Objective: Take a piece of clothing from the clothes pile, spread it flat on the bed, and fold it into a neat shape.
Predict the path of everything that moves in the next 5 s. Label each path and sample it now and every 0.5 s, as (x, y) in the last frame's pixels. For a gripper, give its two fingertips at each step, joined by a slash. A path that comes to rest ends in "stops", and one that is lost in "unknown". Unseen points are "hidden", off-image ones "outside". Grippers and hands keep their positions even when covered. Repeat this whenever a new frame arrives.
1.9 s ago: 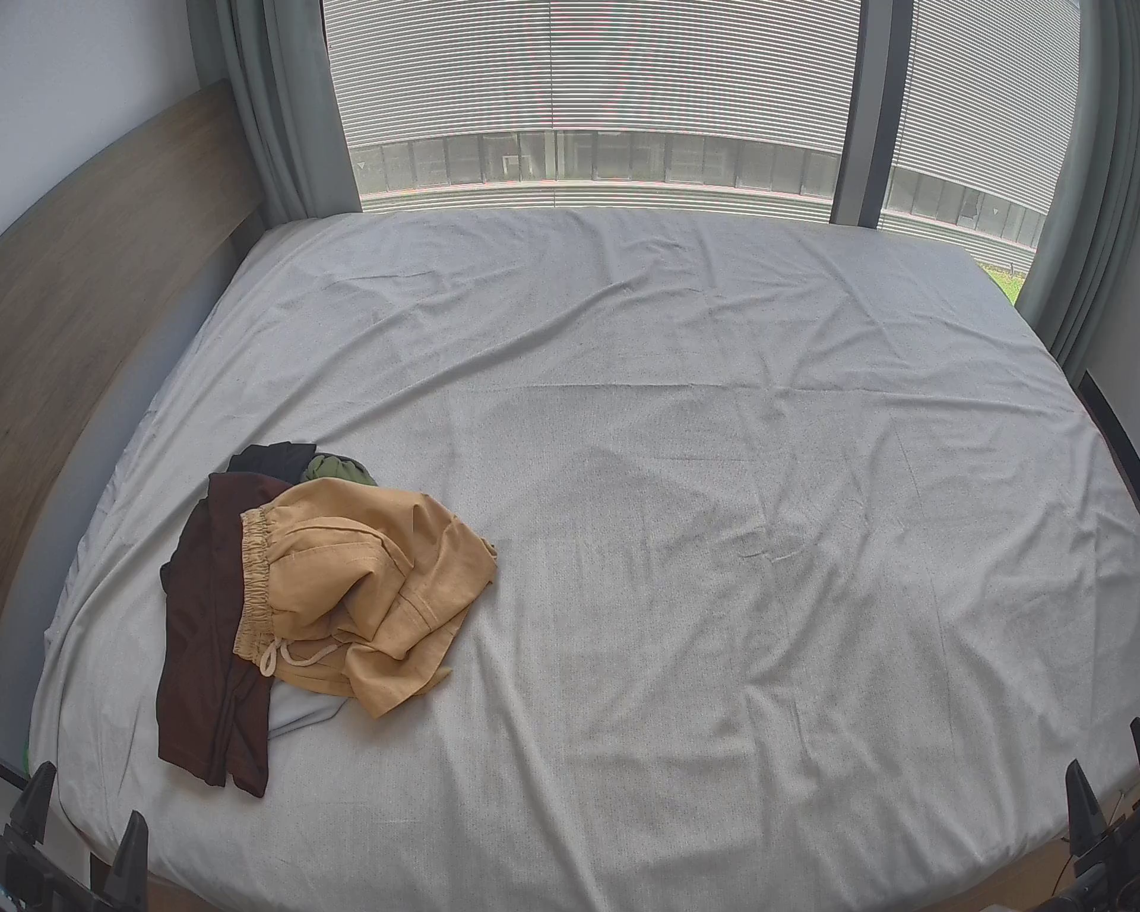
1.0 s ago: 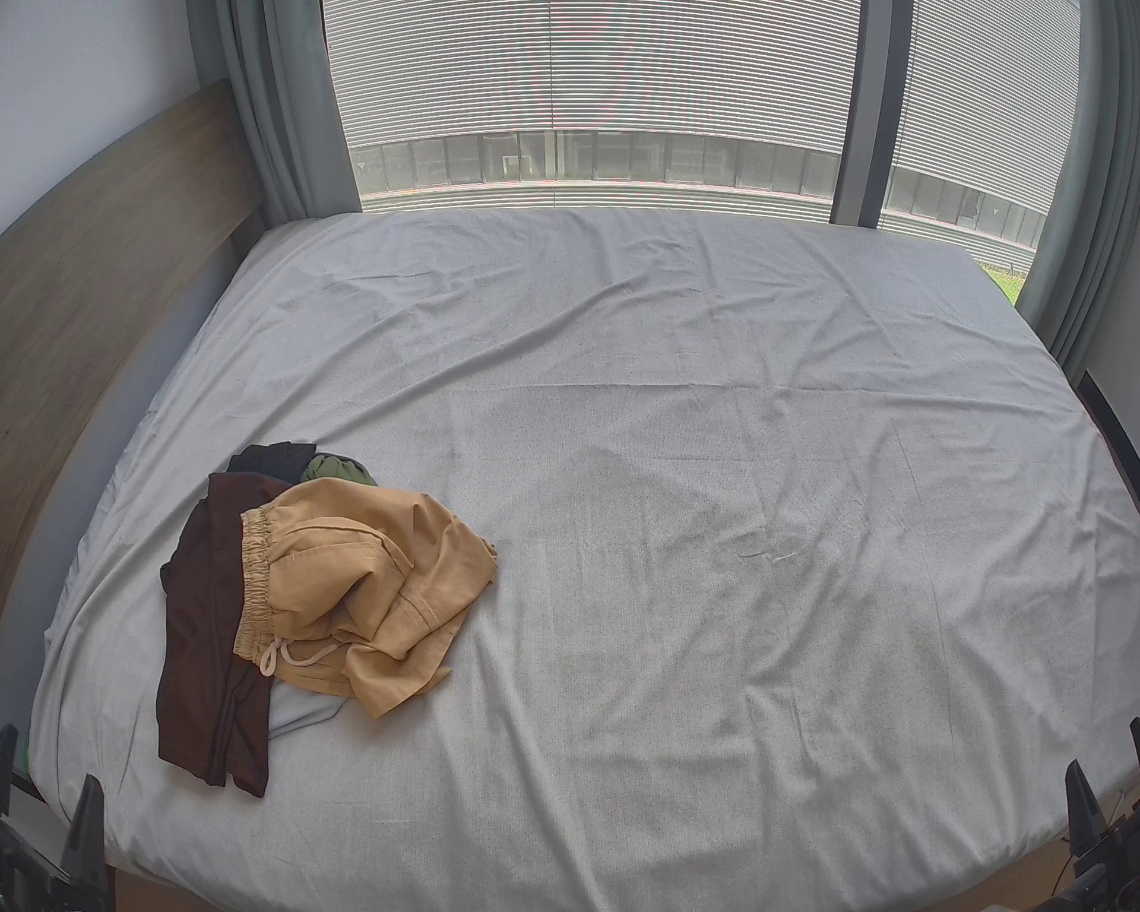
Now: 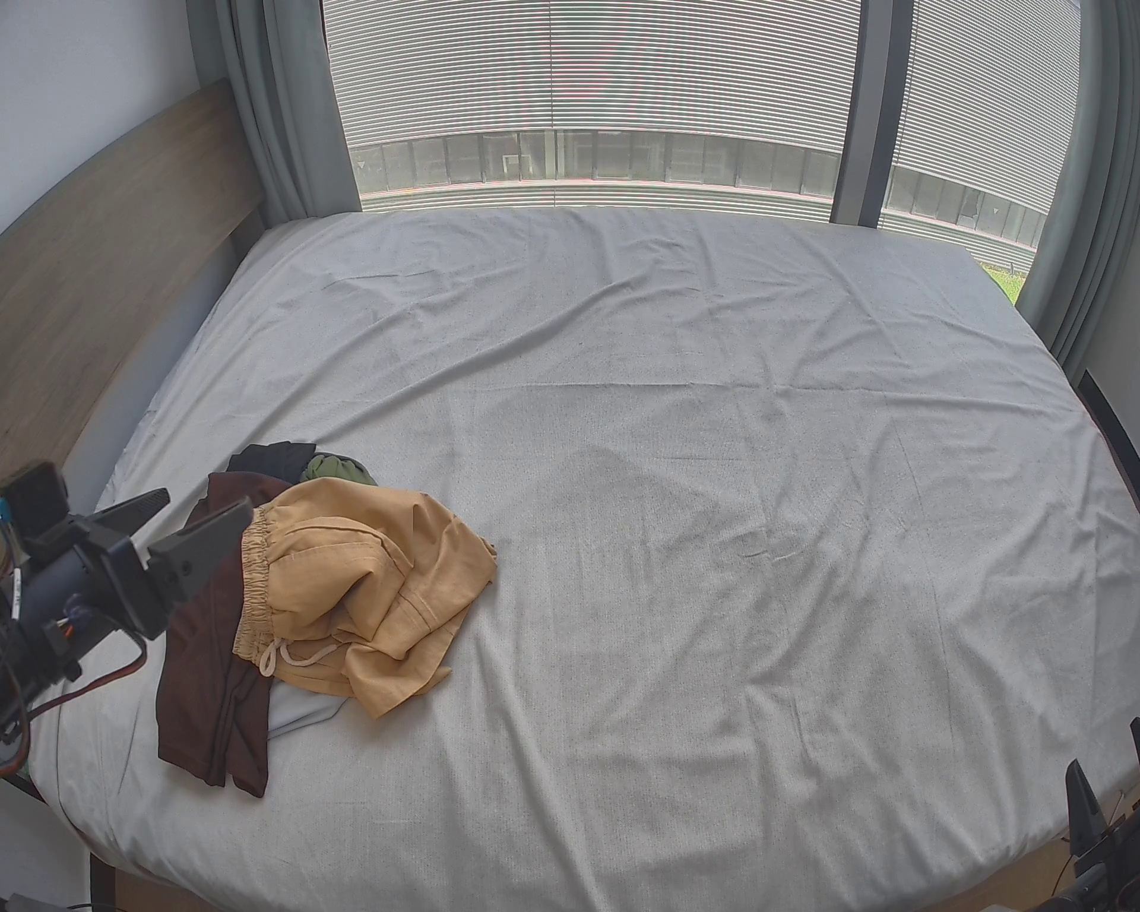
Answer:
tan drawstring shorts: (362, 590) (362, 590) (362, 590) (362, 590) (362, 590) (362, 590) (362, 590) (363, 588) (368, 582) (376, 575) (388, 572)
robot's left gripper: (163, 490)/(240, 503) (227, 536)/(301, 528) (229, 560)/(295, 547) (225, 576)/(284, 558) (237, 574)/(292, 547) (254, 567)/(307, 537) (271, 558)/(322, 528) (306, 544)/(309, 542) (347, 471)/(350, 469) (370, 452)/(373, 451) (406, 439)/(410, 438)

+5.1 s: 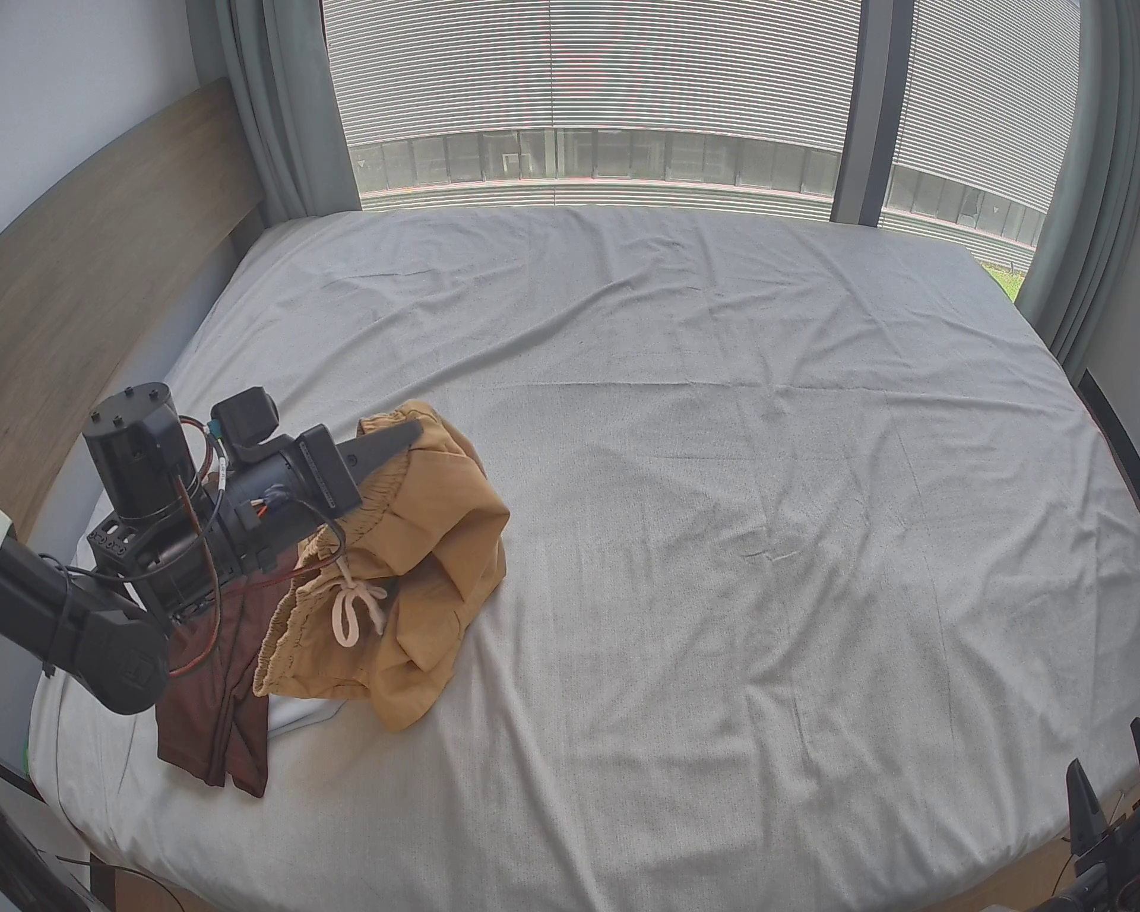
tan drawstring shorts: (392, 570) (435, 540) (506, 522) (598, 504) (629, 517) (599, 545) (589, 544) (583, 535) (577, 527) (570, 517) (563, 506)
robot's left gripper: (413, 427)/(416, 426) (455, 368)/(457, 365) (525, 306)/(527, 302) (600, 241)/(602, 235) (600, 232)/(602, 226) (563, 303)/(565, 299) (547, 289)/(549, 285) (533, 268)/(534, 264) (523, 256)/(524, 251) (507, 233)/(508, 229) (503, 230)/(505, 225)
robot's right gripper: (1079, 756)/(1137, 717) (1079, 756)/(1137, 718) (1079, 756)/(1137, 717) (1079, 756)/(1137, 718) (1079, 756)/(1137, 717) (1078, 757)/(1137, 717) (1078, 757)/(1136, 718) (1083, 752)/outside outside (1051, 583)/(1079, 574) (919, 576)/(962, 583)

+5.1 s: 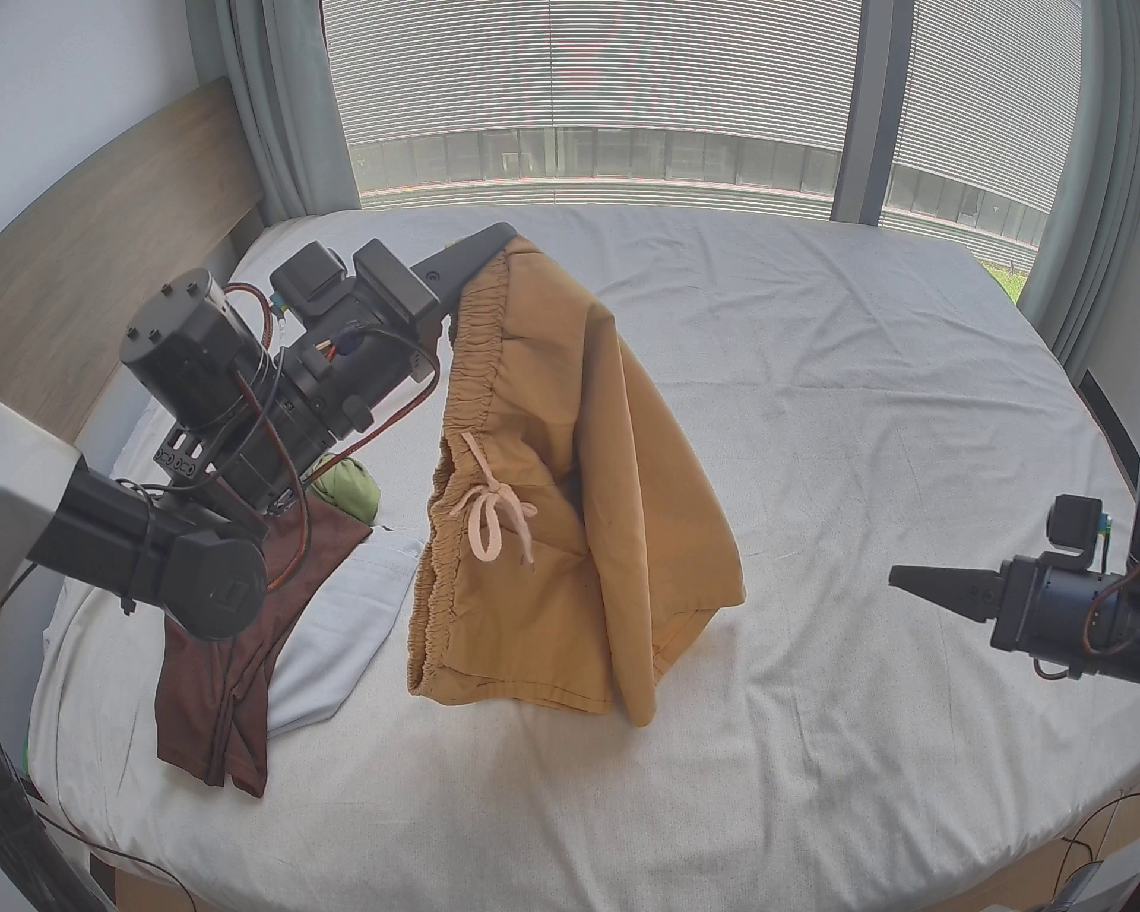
tan drawstring shorts: (561, 504) (556, 520) (550, 531) (544, 533) (537, 535) (534, 536) (530, 535) (528, 540) (528, 547) (536, 569) (543, 587)
robot's left gripper: (504, 233)/(505, 228) (505, 274)/(506, 269) (505, 302)/(507, 299) (481, 302)/(483, 299) (472, 313)/(474, 310) (461, 314)/(462, 311) (452, 312)/(453, 309) (439, 320)/(440, 317) (437, 345)/(438, 342) (403, 434)/(404, 431) (406, 460)/(408, 458)
robot's right gripper: (899, 566)/(944, 578) (798, 570)/(852, 591) (718, 576)/(772, 607) (679, 583)/(731, 621) (653, 588)/(705, 626) (636, 594)/(687, 630) (620, 592)/(671, 626) (648, 603)/(651, 606) (720, 594)/(723, 596) (780, 608)/(783, 610) (756, 615)/(758, 615)

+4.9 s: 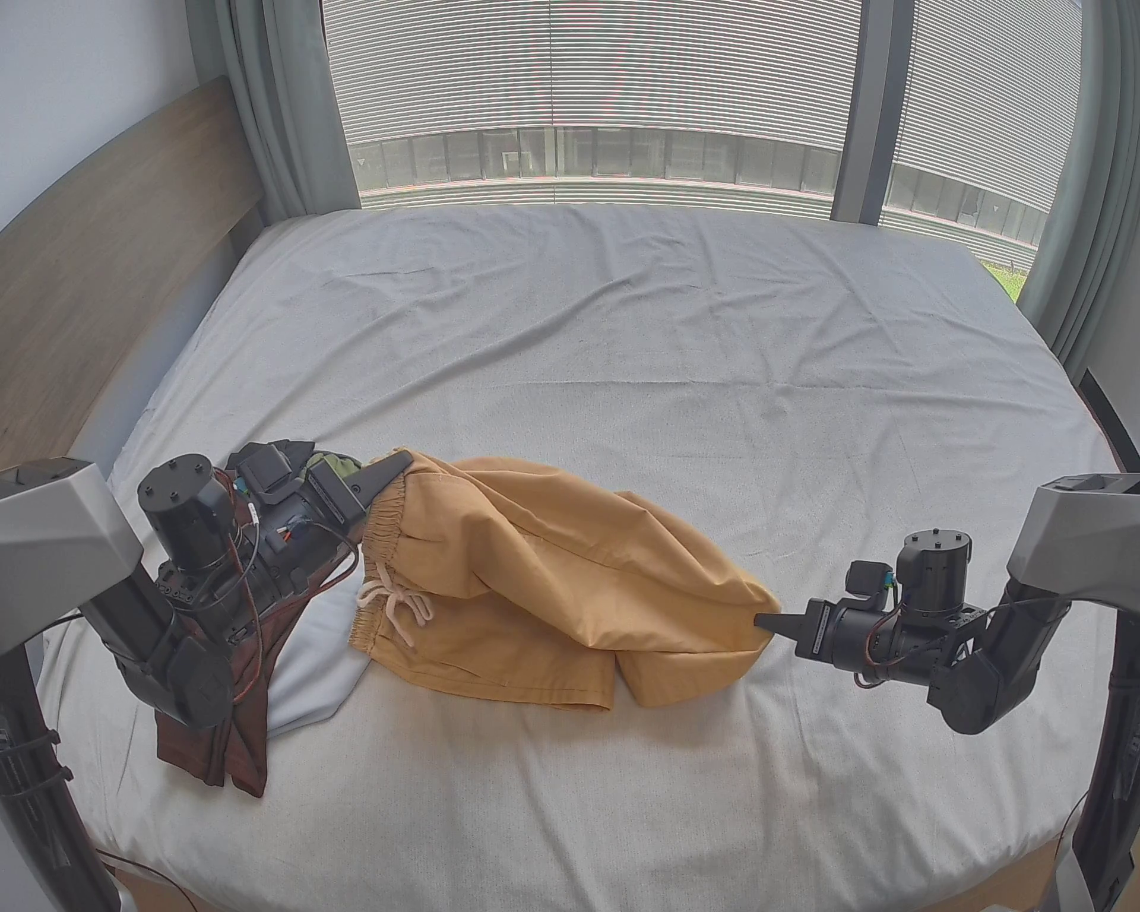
robot's left gripper: (405, 458)/(407, 456) (402, 454)/(404, 452) (401, 449)/(402, 447) (400, 440)/(402, 437) (387, 435)/(388, 432) stops
robot's right gripper: (759, 614)/(762, 615) (719, 623)/(761, 640) (692, 646)/(737, 661) (664, 622)/(709, 638) (682, 602)/(721, 622) (701, 605)/(736, 623) (707, 610)/(739, 627) (720, 608)/(750, 625) (700, 591)/(731, 606) (668, 581)/(704, 595) (666, 584)/(704, 599)

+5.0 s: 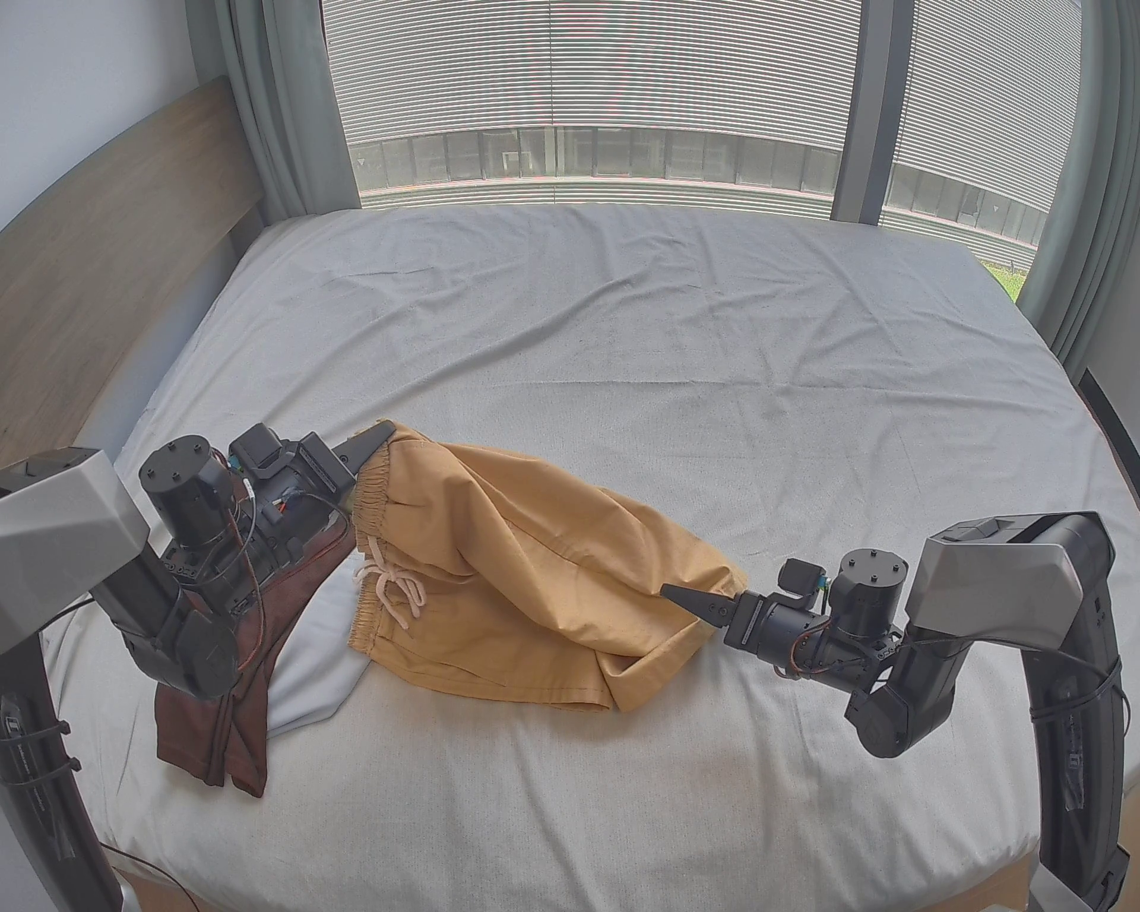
tan drawstring shorts: (531, 575) (529, 572) (533, 560) (550, 529) (563, 513) (577, 508) (585, 495) (583, 485) (580, 484) (586, 478) (597, 477)
robot's left gripper: (388, 428)/(389, 426) (388, 421)/(389, 418) (390, 407)/(391, 405) (380, 352)/(382, 349) (376, 332)/(378, 329) (377, 335)/(378, 332) (366, 336)/(368, 333) (367, 338)/(368, 334) (372, 331)/(373, 327) (391, 332)/(393, 328) (379, 340)/(381, 337)
robot's right gripper: (666, 584)/(704, 599) (694, 585)/(697, 586) (727, 555)/(728, 556) (804, 507)/(805, 508) (845, 480)/(846, 482) (861, 445)/(862, 446) (885, 373)/(886, 375) (878, 325)/(880, 326) (839, 300)/(842, 302) (830, 290)/(833, 291) (875, 197)/(878, 200)

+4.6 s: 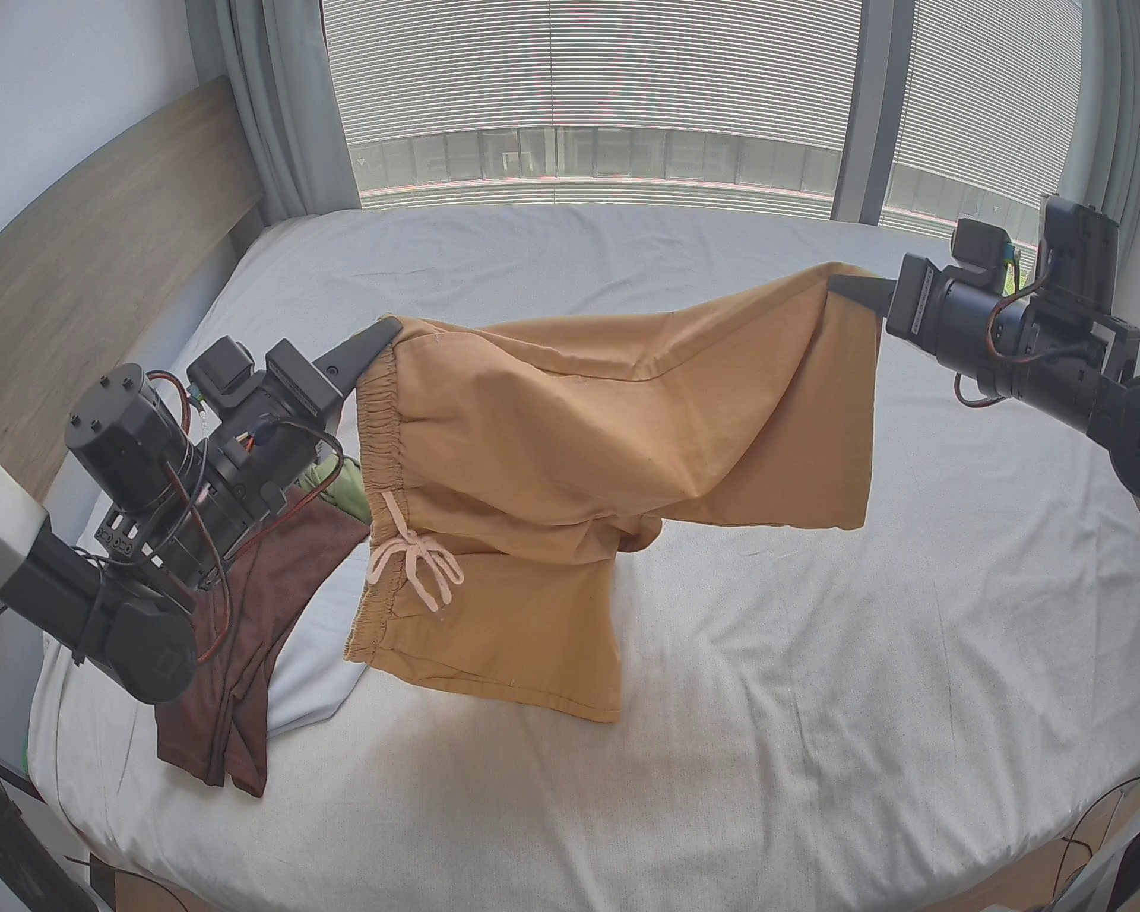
tan drawstring shorts: (588, 477) (599, 477) (610, 476) (601, 481) (576, 490) (573, 496) (568, 502) (574, 495) stops
robot's left gripper: (392, 327)/(394, 323) (379, 347)/(380, 343) (383, 384)/(385, 381) (333, 400)/(334, 397) (319, 391)/(321, 389) (327, 390)/(329, 387) (345, 385)/(348, 383) (369, 361)/(371, 359) (382, 356)/(385, 354) (389, 345)/(391, 343) (399, 349)/(401, 347)
robot's right gripper: (833, 275)/(836, 277) (887, 169)/(890, 172) (873, 166)/(876, 169) (813, 275)/(816, 277) (814, 299)/(817, 301) (820, 328)/(823, 330) (802, 358)/(805, 360) (794, 339)/(796, 341) (786, 342)/(788, 345) (773, 340)/(775, 342) (769, 345)/(771, 346)

